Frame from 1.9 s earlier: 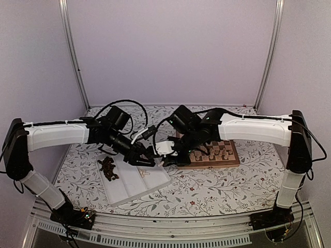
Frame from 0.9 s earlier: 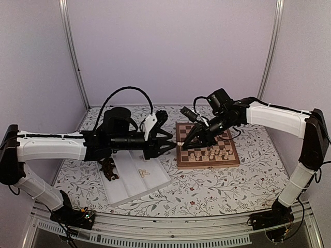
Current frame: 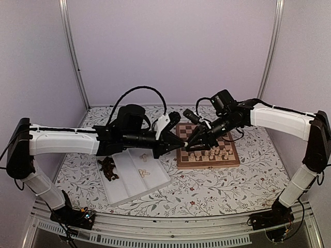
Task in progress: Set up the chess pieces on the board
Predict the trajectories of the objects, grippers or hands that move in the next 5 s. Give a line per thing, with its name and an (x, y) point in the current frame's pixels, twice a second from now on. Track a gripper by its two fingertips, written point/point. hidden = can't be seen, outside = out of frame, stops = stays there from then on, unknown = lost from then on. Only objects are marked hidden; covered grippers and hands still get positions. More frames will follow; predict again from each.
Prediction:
white chess pawn: (185, 144) hidden hidden hidden hidden hidden (184, 152) stops
robot's left gripper: (183, 143)/(184, 144) (186, 146)/(186, 147) (184, 145)/(185, 146) (183, 150)/(183, 150) (183, 151)/(184, 152) (181, 149)/(185, 154) (154, 147)/(159, 154) (139, 154)/(144, 157) (140, 154)/(144, 158) (139, 153)/(143, 157) (146, 168)/(149, 173)
robot's right gripper: (187, 149)/(186, 145) (218, 145)/(220, 140) (219, 142)/(221, 136) (219, 143)/(221, 136) (219, 143)/(221, 136) (219, 143)/(221, 136) stops

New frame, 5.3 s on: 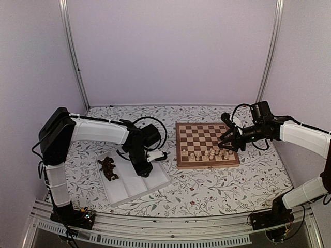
white chess pawn: hidden hidden hidden (160, 160) (160, 162) (160, 164) (160, 161) (165, 155) (182, 147) (192, 143) (191, 144)
robot's left gripper: (145, 172)/(147, 177) (147, 173)/(148, 175) (155, 162)/(156, 163) (160, 161)/(160, 163) (160, 166)/(160, 167) (160, 167)/(160, 168) (159, 163)/(159, 164) (156, 153)/(157, 155) (151, 147)/(153, 149) (150, 147)/(152, 149) (149, 146)/(151, 148)
robot's right gripper: (219, 145)/(221, 139) (219, 146)/(221, 139) (209, 145)/(209, 139) (179, 158)/(176, 149) (165, 169)/(160, 159) (163, 170)/(159, 163) (160, 164)/(159, 162) (163, 155)/(162, 153) (187, 146)/(188, 144) (196, 142)/(197, 140) (193, 145)/(193, 143)

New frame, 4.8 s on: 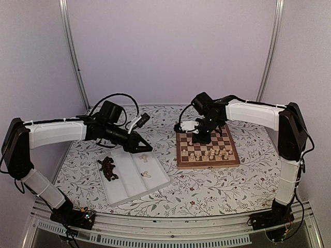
white chess pawn: (191, 143) (191, 147) (191, 151) stops
robot's left gripper: (149, 147)/(152, 149) (148, 145)/(150, 148) (147, 146)/(150, 148) (147, 146)/(150, 148) (147, 146)/(150, 148) (146, 145)/(149, 148) (137, 148)/(142, 150) (138, 154)/(143, 156) (146, 168)/(150, 173) (141, 173)/(146, 179) (143, 175)/(145, 179)
robot's right gripper: (194, 142)/(194, 140) (193, 150)/(193, 148) (193, 152)/(193, 151) (193, 154)/(193, 150) (193, 154)/(193, 150) (191, 151)/(191, 146) (198, 143)/(199, 137) (199, 146)/(201, 140) stops

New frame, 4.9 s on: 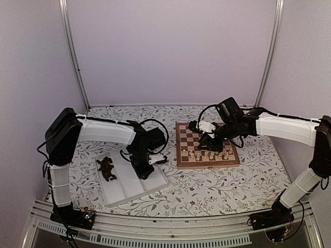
white chess pawn: hidden (148, 177) (148, 177) (148, 177) hidden hidden (167, 135) (167, 135) hidden hidden (197, 128)
robot's left gripper: (142, 175)/(145, 179) (149, 166)/(152, 170) (144, 164)/(147, 169) (144, 176)/(147, 181) (144, 176)/(146, 179) (148, 168)/(150, 170) (164, 136)/(165, 138) (164, 137)/(165, 138) (164, 138)/(165, 139) (164, 139)/(165, 141) (152, 126)/(162, 141)
robot's right gripper: (198, 148)/(200, 143) (194, 143)/(195, 138) (182, 157)/(182, 152) (182, 158)/(182, 153) (183, 159)/(183, 154) (183, 150)/(183, 145) (173, 132)/(174, 128) (169, 133)/(170, 130) (167, 136)/(167, 133) (166, 137)/(166, 136) (186, 130)/(186, 129)

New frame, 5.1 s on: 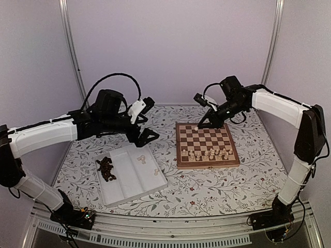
white chess pawn: (197, 128) (202, 136) (203, 146) (204, 150) stops
robot's left gripper: (147, 121)/(158, 136) (130, 115)/(144, 127) (137, 120)/(147, 131) (138, 123)/(149, 133) (139, 124)/(149, 134) (140, 125)/(150, 134) (140, 126)/(150, 135) (145, 145)/(152, 152) (146, 160)/(151, 165) (137, 151)/(144, 156) (135, 155)/(140, 160)
robot's right gripper: (200, 126)/(200, 125) (212, 128)/(213, 127) (204, 145)/(204, 144) (204, 149)/(205, 148) (205, 150)/(205, 149) (204, 151)/(205, 149) (202, 146)/(204, 144) (203, 135)/(205, 132) (203, 141)/(205, 138) (203, 142)/(204, 139) (203, 144)/(204, 141)

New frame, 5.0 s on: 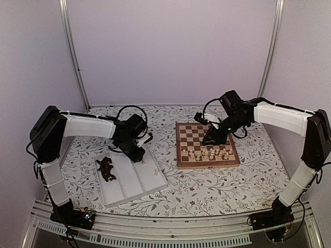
white chess piece: hidden hidden hidden (151, 154) (151, 156) (151, 159) (149, 159) (151, 148) (150, 147) (154, 144) (163, 138)
white chess piece: (143, 161) (145, 161) (147, 160) (150, 159) (152, 160) (150, 163) (147, 162) (150, 152) (150, 150) (153, 150) (158, 152)
robot's left gripper: (135, 155)/(140, 160) (139, 159)/(141, 161) (138, 155)/(140, 156) (145, 157)/(146, 158) (148, 160)/(148, 161) (147, 162)/(148, 163) (139, 153)/(143, 157) (136, 151)/(142, 158) (148, 149)/(152, 157) (154, 151)/(155, 152) (162, 161)/(163, 163)
robot's right gripper: (203, 144)/(204, 141) (202, 144)/(203, 141) (193, 146)/(194, 142) (166, 156)/(166, 151) (155, 160)/(154, 153) (151, 163)/(151, 158) (152, 162)/(151, 159) (154, 150)/(154, 148) (154, 147)/(153, 145) (155, 147)/(155, 145) (179, 136)/(179, 135)

